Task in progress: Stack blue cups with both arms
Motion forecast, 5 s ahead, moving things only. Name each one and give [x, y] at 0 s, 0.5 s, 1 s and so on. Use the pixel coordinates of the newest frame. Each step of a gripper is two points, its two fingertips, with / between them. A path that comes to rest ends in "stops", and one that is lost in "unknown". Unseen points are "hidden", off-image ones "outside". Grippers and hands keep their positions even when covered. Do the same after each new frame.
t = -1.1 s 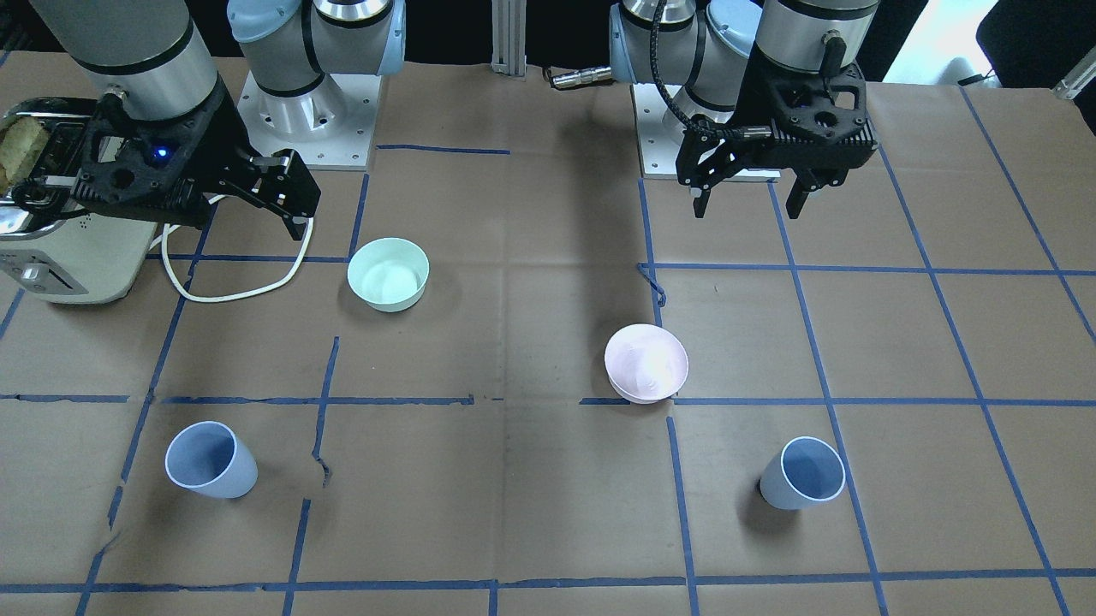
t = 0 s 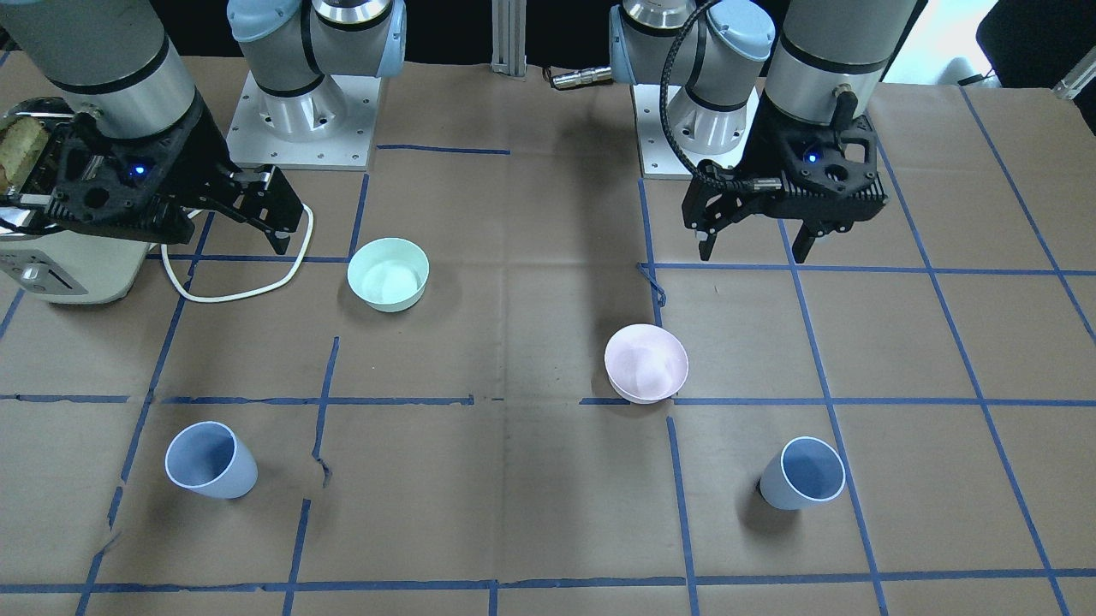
blue cup: [211, 460] [211, 460] [211, 460] [211, 460] [211, 460] [209, 456] [205, 447] [200, 438] [174, 358] [167, 321] [210, 333]
blue cup: [801, 474] [801, 474] [801, 474] [801, 474] [801, 474] [770, 479] [699, 490] [628, 501] [554, 493] [514, 485] [507, 481]
robot's left gripper: [791, 259]/[706, 257] [828, 371]/[745, 370] [817, 471]/[741, 472] [800, 491]/[732, 488] [788, 487]/[740, 486] [765, 482]/[762, 482] [728, 482]/[724, 482] [585, 504]/[582, 505] [496, 495]/[492, 495] [484, 477]/[479, 477] [500, 468]/[453, 470]
robot's right gripper: [280, 249]/[192, 239] [165, 295]/[76, 288] [148, 371]/[63, 371] [173, 439]/[96, 439] [199, 464]/[129, 464] [206, 457]/[150, 456] [186, 455]/[170, 455] [166, 428]/[162, 428] [127, 332]/[122, 332] [130, 320]/[125, 320] [140, 319]/[135, 319]

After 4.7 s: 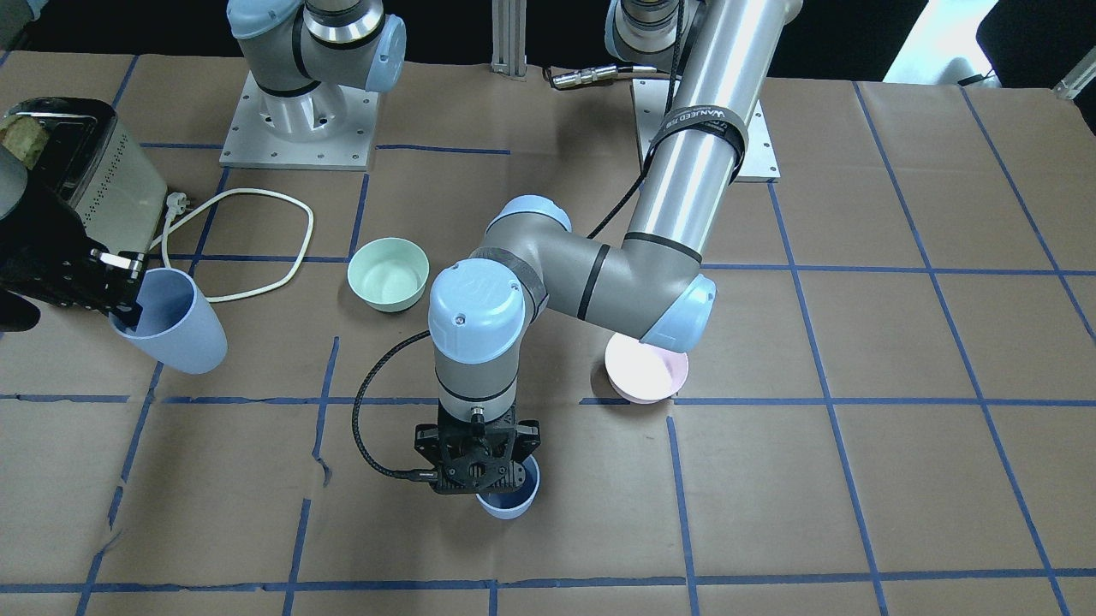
blue cup: [171, 320] [244, 345] [318, 371] [391, 396] [446, 407] [498, 415] [510, 451] [508, 467] stops
robot's left gripper: [491, 472]/[464, 473] [516, 459]/[445, 460] [586, 414]/[503, 412] [641, 327]/[552, 323] [725, 249]/[639, 248] [748, 227]/[664, 228] [753, 225]/[670, 226] [755, 223]/[671, 224] [755, 218]/[671, 219] stops
robot's right gripper: [136, 319]/[131, 319] [139, 322]/[134, 321] [197, 353]/[192, 353] [340, 388]/[336, 388] [452, 392]/[448, 391] [479, 409]/[474, 408] [473, 449]/[469, 448] [478, 453]/[466, 451] [496, 447]/[429, 435] [386, 356]/[296, 347] [310, 254]/[225, 246]

